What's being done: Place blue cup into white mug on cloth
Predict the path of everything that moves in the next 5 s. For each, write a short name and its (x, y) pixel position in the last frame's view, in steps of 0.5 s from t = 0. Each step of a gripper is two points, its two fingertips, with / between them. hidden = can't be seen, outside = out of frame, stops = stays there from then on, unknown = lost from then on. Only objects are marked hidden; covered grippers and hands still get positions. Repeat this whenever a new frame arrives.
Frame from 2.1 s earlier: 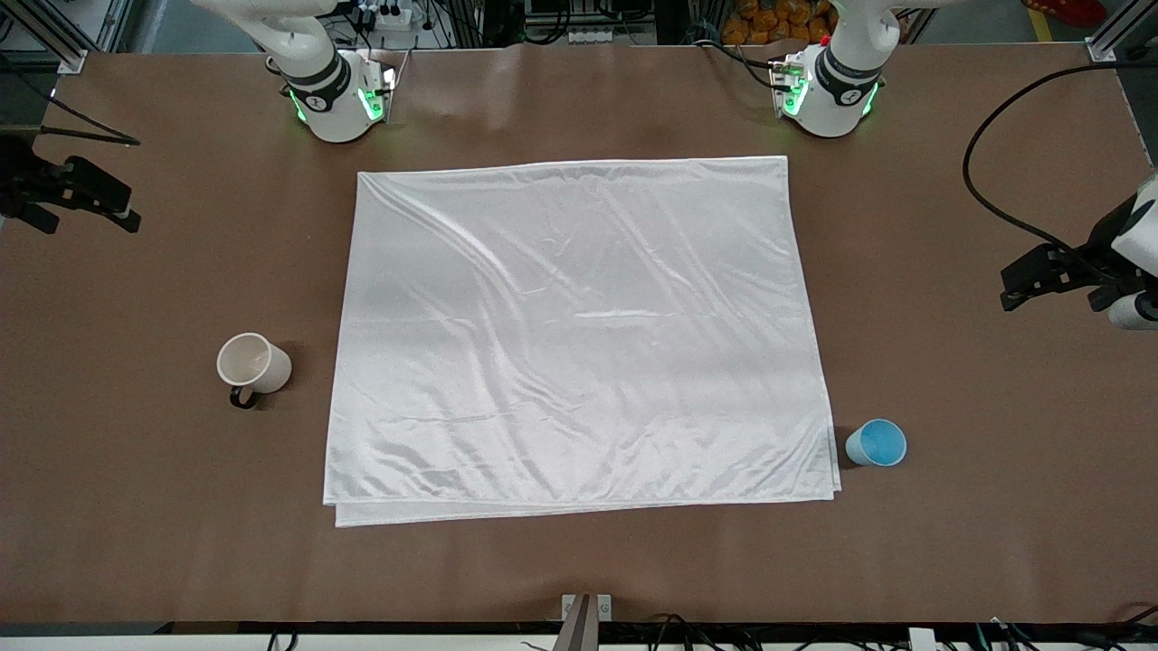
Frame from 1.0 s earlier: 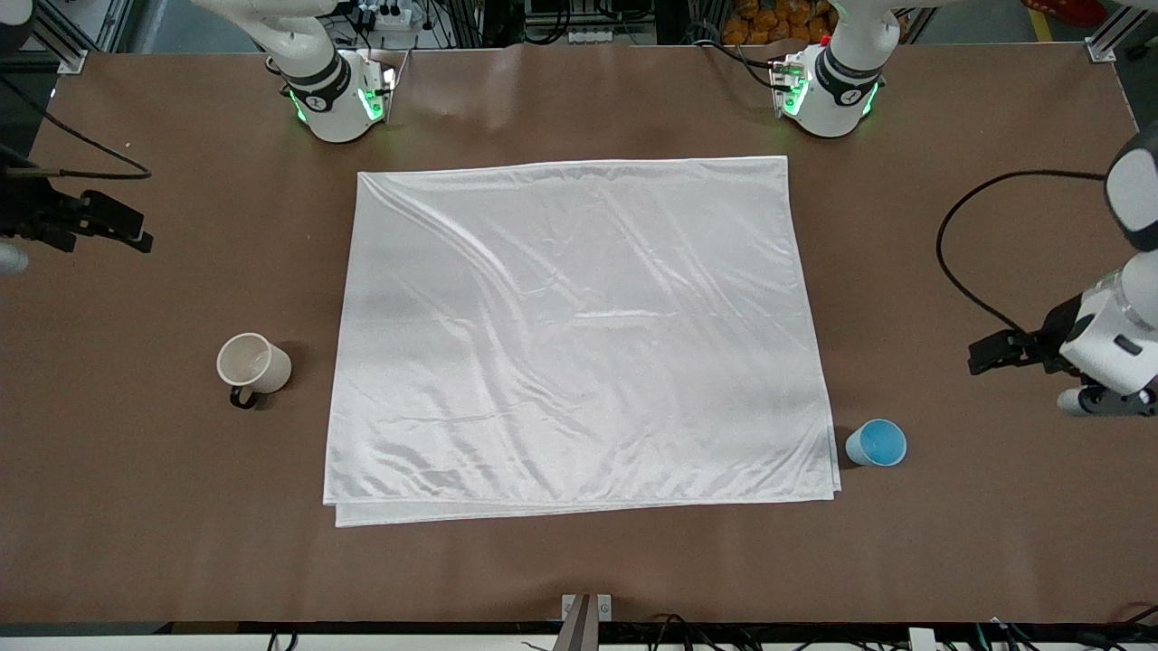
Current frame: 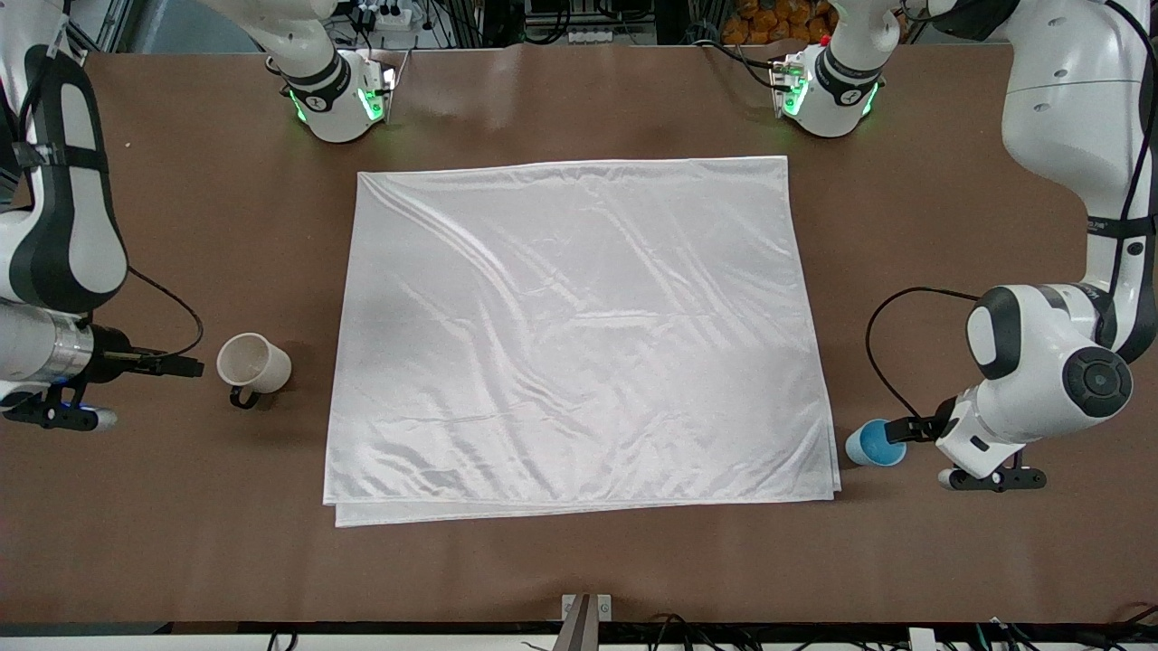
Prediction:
white mug with black handle: (253, 365) (253, 365) (253, 365) (253, 365) (255, 365) (262, 364) (287, 357) (379, 353) (450, 346) (521, 345) (536, 349)
blue cup: (876, 443) (876, 443) (876, 443) (876, 445) (879, 451) (892, 463) (916, 463) (913, 431) (846, 391) (768, 355) (685, 331)
robot's left gripper: (892, 439)/(945, 437) (882, 445)/(933, 443) (879, 445)/(919, 444) (890, 450)/(894, 450) (886, 454)/(889, 454) (906, 470)/(909, 470) (933, 474)/(936, 473) (933, 440)/(936, 440) (855, 401)/(858, 401) (784, 370)/(787, 371) (688, 339)/(692, 340)
robot's right gripper: (147, 362)/(199, 370) (181, 381)/(228, 389) (207, 388)/(250, 397) (223, 393)/(257, 401) (240, 399)/(249, 401) (250, 399)/(259, 400) (271, 395)/(281, 397) (364, 389)/(373, 394) (431, 381)/(440, 387) (497, 376)/(505, 382) (519, 378)/(526, 384)

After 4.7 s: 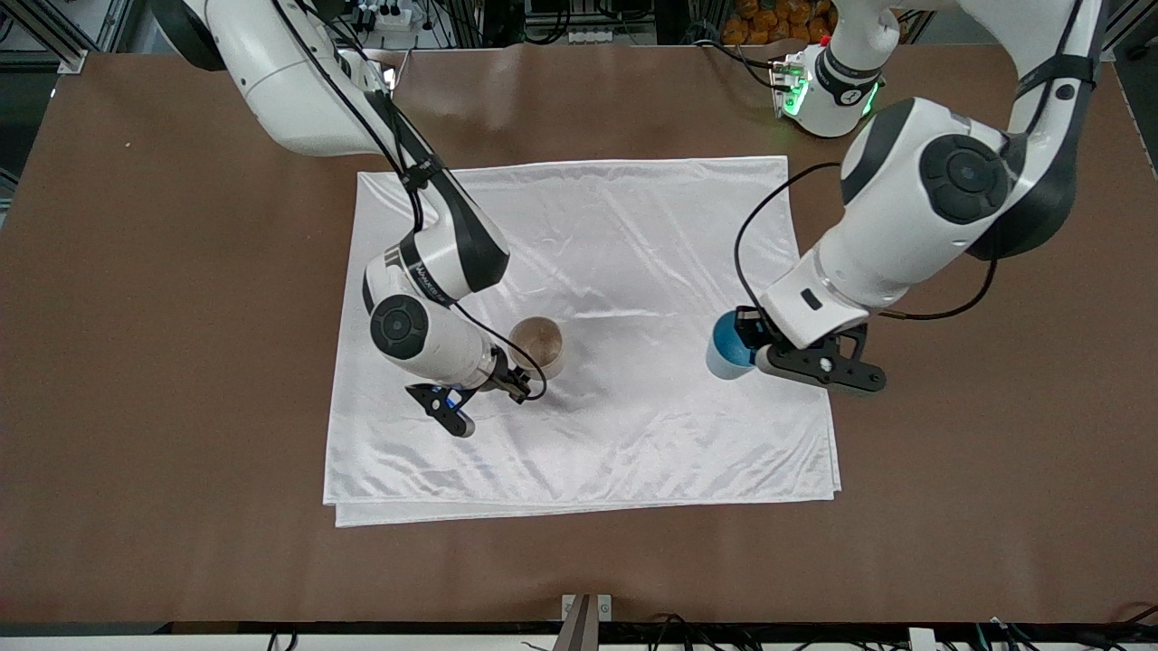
blue cup: (738, 342) (650, 324) (605, 319) (564, 319) (537, 331) (532, 338) (532, 340) stops
robot's left gripper: (753, 358)/(756, 358) (663, 336)/(666, 337) (619, 338)/(622, 338) (581, 328)/(584, 328) (551, 338)/(554, 338) (547, 350)/(550, 350) (544, 345)/(547, 345) (544, 343)/(555, 344) (557, 348)/(609, 353) (687, 324)/(757, 317) (888, 322)/(962, 298)
robot's right gripper: (512, 378)/(520, 385) (512, 381)/(520, 387) (497, 373)/(528, 398) (439, 392)/(480, 418) (337, 406)/(385, 420) (323, 394)/(372, 405) (312, 338)/(362, 346) (290, 308)/(342, 316) (229, 273)/(289, 278) (148, 251)/(215, 253) (110, 232)/(181, 229)

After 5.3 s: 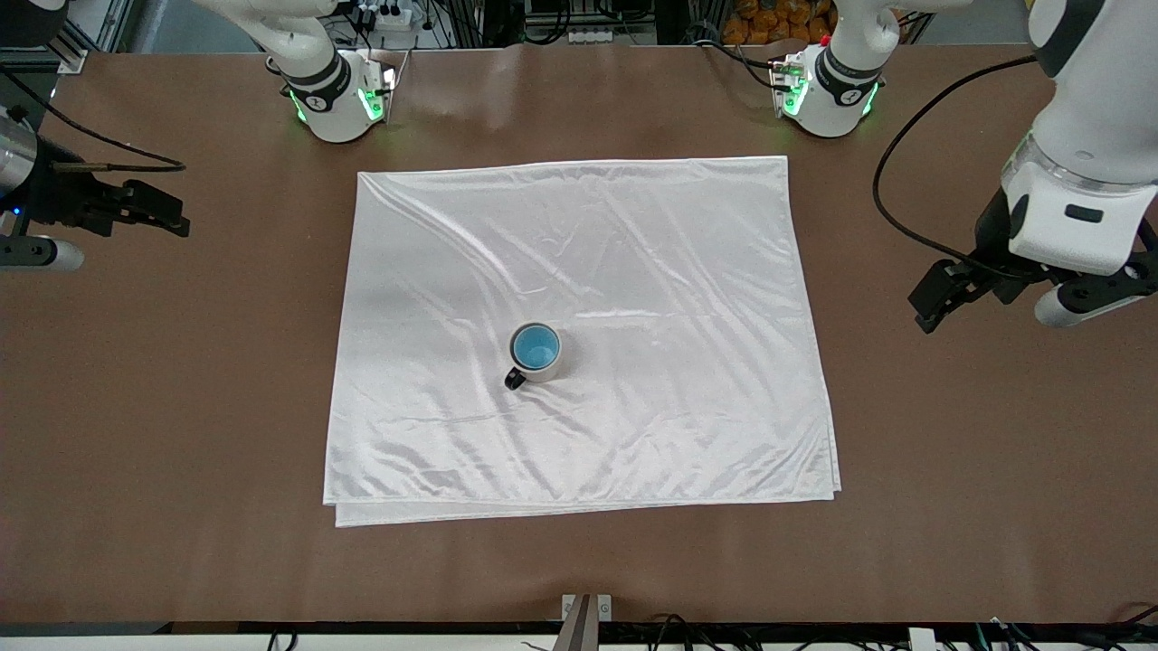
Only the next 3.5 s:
robot's left gripper: (925, 326)/(996, 299) (971, 286)/(1044, 265) (981, 274)/(1060, 265) (977, 269)/(1059, 269) (984, 271)/(1066, 269) (980, 283)/(1060, 280) (988, 275)/(1068, 271) (1002, 273)/(1082, 267)

